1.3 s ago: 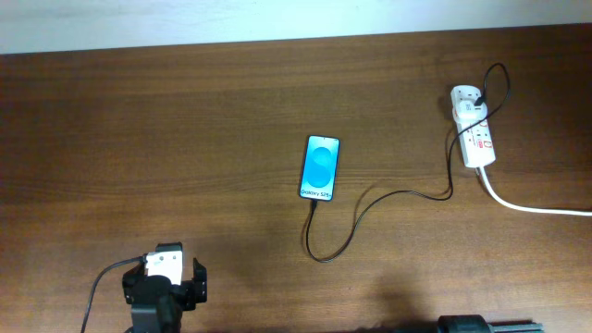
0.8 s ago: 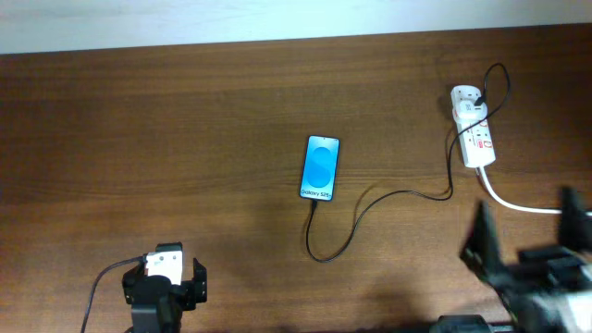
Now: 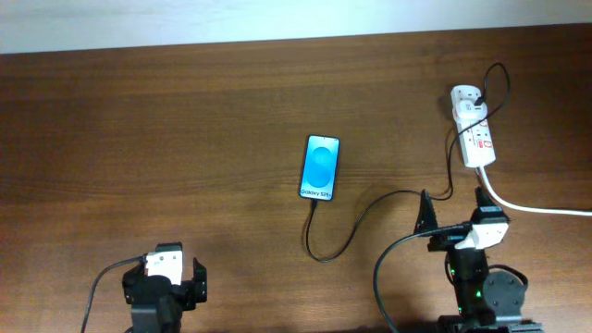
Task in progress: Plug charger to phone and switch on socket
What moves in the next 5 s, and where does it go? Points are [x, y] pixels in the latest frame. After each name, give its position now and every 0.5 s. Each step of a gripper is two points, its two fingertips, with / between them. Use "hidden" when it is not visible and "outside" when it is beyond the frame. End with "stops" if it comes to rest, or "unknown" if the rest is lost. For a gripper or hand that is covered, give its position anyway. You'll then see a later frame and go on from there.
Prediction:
robot's left gripper: [145, 265]/[194, 262] [145, 265]/[194, 262] [145, 267]/[194, 263] [141, 215]/[193, 212] [144, 214]/[195, 212] [139, 216]/[190, 211] stops
robot's right gripper: [426, 191]/[477, 189] [422, 198]/[473, 196] [422, 198]/[473, 196] [422, 198]/[473, 196] [422, 198]/[473, 196] [422, 198]/[473, 196] [422, 198]/[473, 196] [418, 199]/[467, 195] stops

